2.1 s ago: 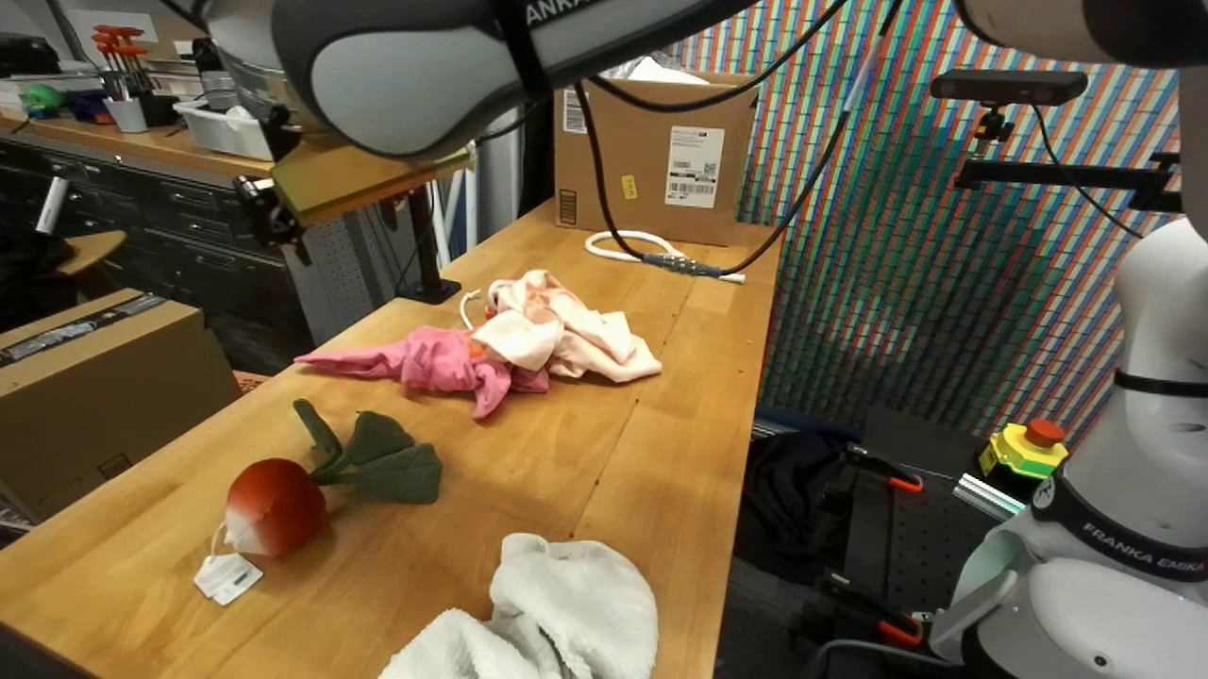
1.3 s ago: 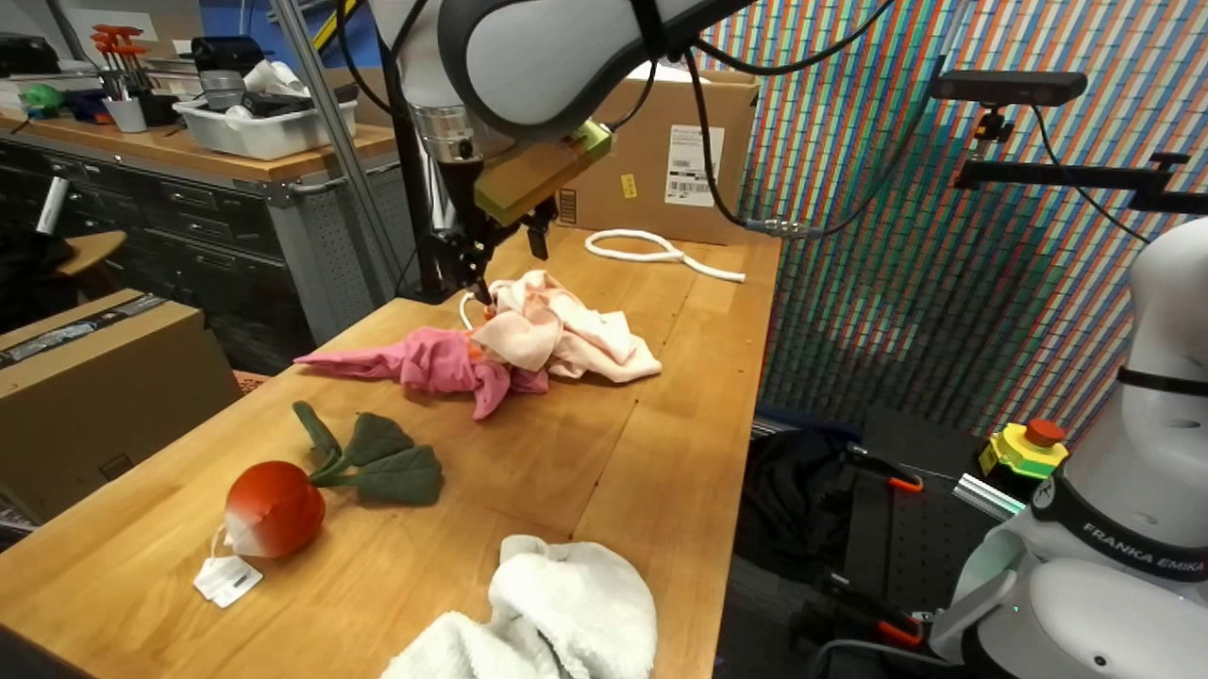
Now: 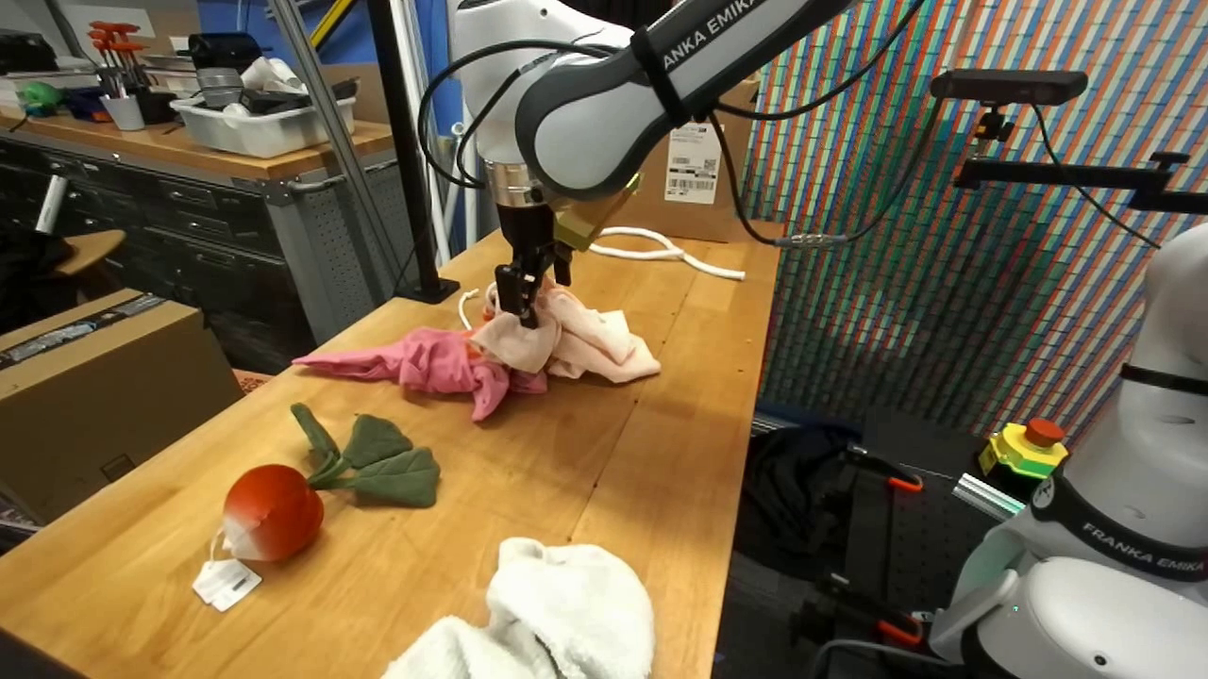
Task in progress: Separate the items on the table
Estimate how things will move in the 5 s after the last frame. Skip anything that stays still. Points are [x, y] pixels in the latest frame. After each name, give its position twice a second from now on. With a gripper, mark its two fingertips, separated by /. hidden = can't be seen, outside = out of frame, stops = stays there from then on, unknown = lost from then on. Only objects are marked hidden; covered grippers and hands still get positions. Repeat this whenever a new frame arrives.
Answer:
pale peach cloth: [564, 330] [568, 335] [571, 336] [581, 318] [602, 265] [656, 215] [695, 175] [674, 166] [607, 172] [525, 180] [489, 182]
gripper: [562, 283]/[532, 324] [569, 304]/[544, 338] [570, 327]/[561, 338] [582, 305]/[579, 308] [609, 207]/[605, 210] [653, 130]/[649, 133] [712, 79]/[708, 82] [682, 68]/[677, 71] [603, 78]/[597, 80] [525, 105]/[519, 107] [485, 110]/[479, 112]

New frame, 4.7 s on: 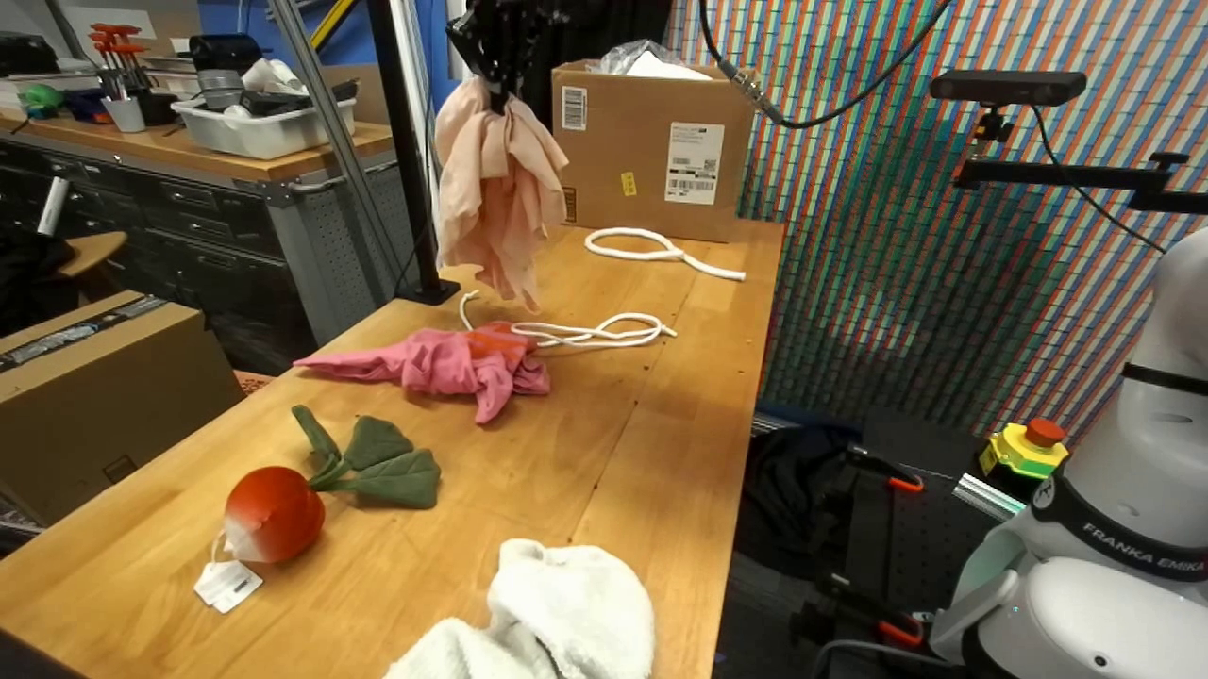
pale peach cloth: [498, 183] [484, 182] [483, 183] [498, 214] [507, 252] stops
gripper: [508, 108]/[503, 110] [480, 111]/[474, 114] [494, 121]/[489, 123] [506, 122]/[500, 124] [517, 115]/[485, 127] [515, 112]/[466, 136] [490, 143]/[439, 176] [520, 211]/[468, 250] [573, 250]/[533, 289] [562, 275]/[523, 310] [521, 318]/[475, 352]

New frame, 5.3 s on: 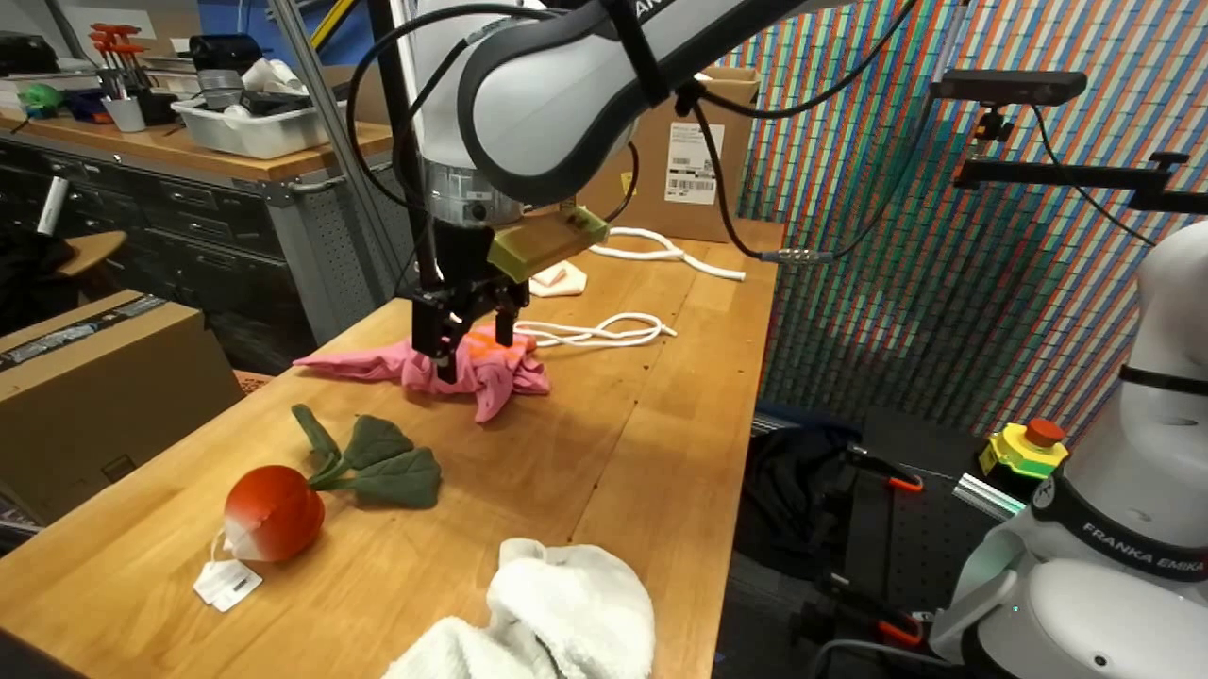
pink cloth with orange patch: [444, 366] [444, 366] [445, 366] [448, 366] [444, 362] [432, 352] [420, 342] [399, 335] [381, 320] [389, 285] [452, 259]
thin white rope: [564, 328] [564, 328] [566, 329] [568, 329] [567, 331] [560, 332] [552, 333] [541, 335] stops
gripper: [503, 343]/[452, 378] [492, 354]/[442, 390] [487, 346]/[437, 381] [486, 358]/[452, 382] [482, 364]/[476, 368] [470, 325]/[466, 328] [449, 312]/[444, 315] [422, 309]/[416, 311] [399, 293]/[393, 295] [403, 248]/[397, 250] [459, 205]/[453, 207]

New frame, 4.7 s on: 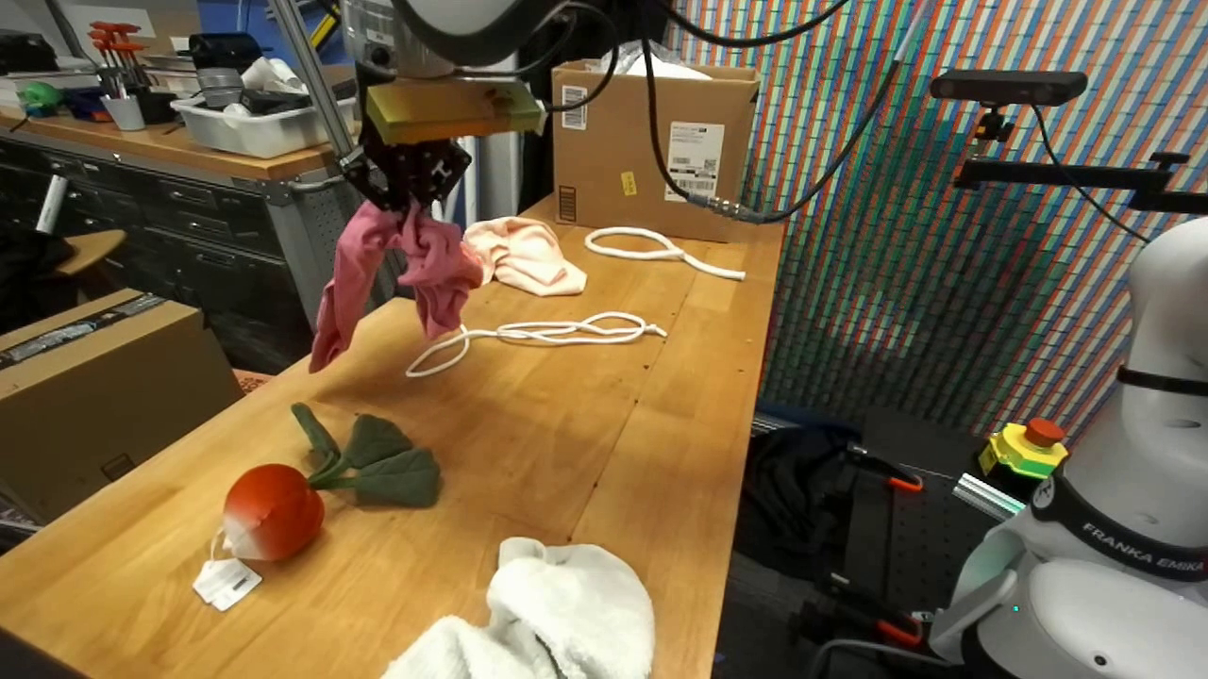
pink cloth with orange patch: [395, 272] [481, 252] [567, 254] [638, 294] [703, 313] [772, 302] [791, 316] [785, 343] [779, 370] [743, 403] [697, 438]
gripper: [415, 232]/[409, 233] [490, 201]/[484, 203] [580, 209]/[575, 211] [644, 244]/[640, 247] [697, 278]/[694, 281] [763, 258]/[761, 261] [820, 255]/[819, 259] [833, 285]/[833, 289] [784, 316]/[783, 320] [721, 342]/[718, 346] [673, 385]/[669, 389]

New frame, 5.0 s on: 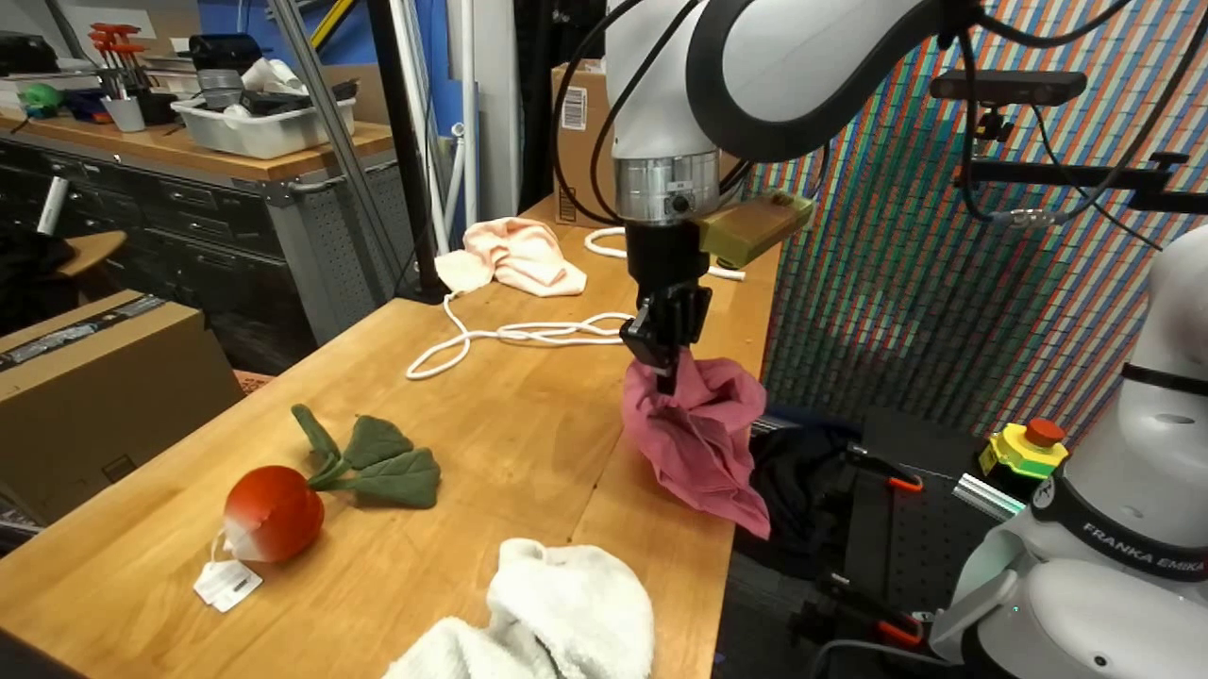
pink cloth with orange patch: [697, 438] [642, 446] [638, 442] stops
gripper: [673, 385]/[669, 389] [614, 407]/[609, 411] [610, 416]/[605, 420] [630, 400]/[596, 426] [636, 338]/[585, 377] [593, 300]/[536, 331] [549, 299]/[489, 324] [516, 312]/[456, 334] [495, 315]/[438, 339] [493, 310]/[440, 332] [494, 303]/[442, 322]

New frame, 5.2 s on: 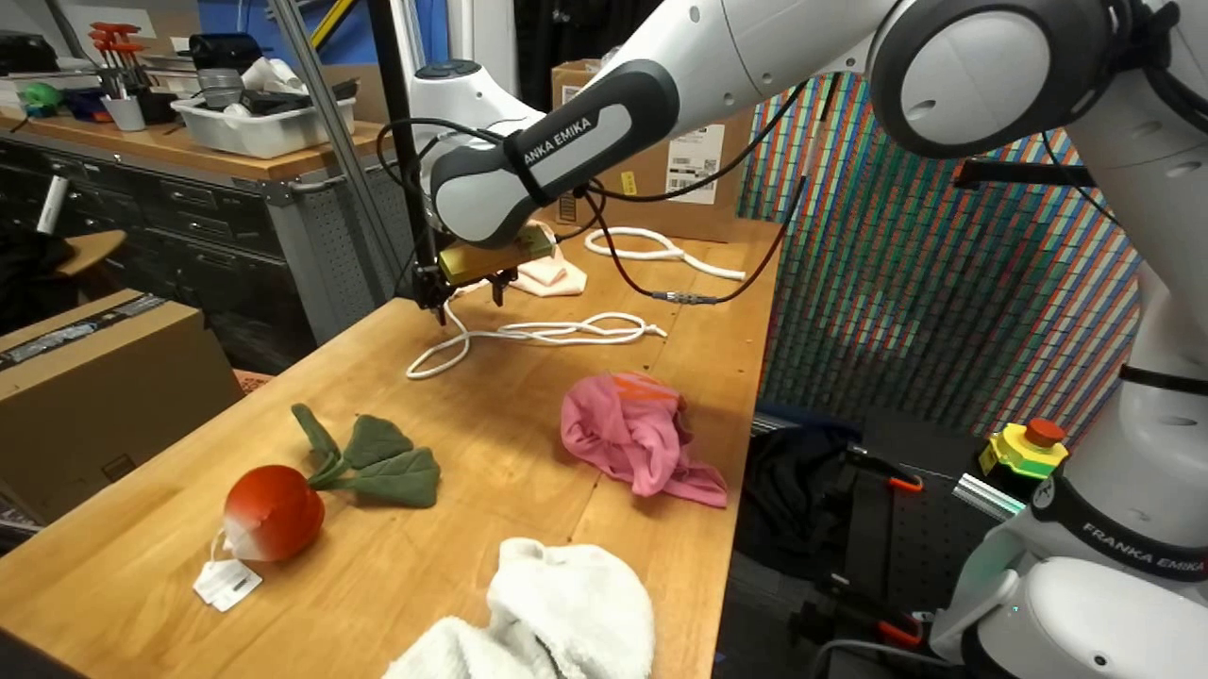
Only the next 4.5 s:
thin white rope: [536, 336] [536, 336] [537, 337] [540, 341] [547, 350] [554, 359] stops
gripper: [497, 302]/[445, 321] [509, 306]/[459, 323] [514, 305]/[464, 322] [525, 320]/[474, 340] [538, 350]/[485, 375] [559, 351]/[507, 376] [530, 323]/[473, 345] [548, 269]/[485, 297] [683, 182]/[641, 213] [770, 118]/[764, 129]

